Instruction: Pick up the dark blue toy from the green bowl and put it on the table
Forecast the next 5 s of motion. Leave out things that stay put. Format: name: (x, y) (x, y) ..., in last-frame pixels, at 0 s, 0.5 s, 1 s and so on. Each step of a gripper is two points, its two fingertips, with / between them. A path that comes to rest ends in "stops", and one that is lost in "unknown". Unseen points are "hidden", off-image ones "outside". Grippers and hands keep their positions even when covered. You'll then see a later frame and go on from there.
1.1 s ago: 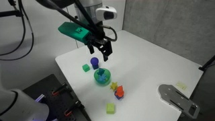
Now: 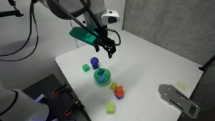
dark teal toy: (101, 72) (101, 72) (101, 72) (101, 72) (101, 72) (101, 72) (101, 72) (102, 71) (110, 68) (120, 74) (128, 80)
gripper: (110, 58)/(98, 52) (110, 59)/(100, 53) (106, 64)/(97, 58) (104, 68)/(95, 64) (106, 72)/(97, 69) (106, 74)/(98, 71) (104, 72)/(98, 71) (105, 72)/(101, 70) (112, 66)/(108, 65) (127, 71)/(122, 69) (131, 69)/(121, 65)

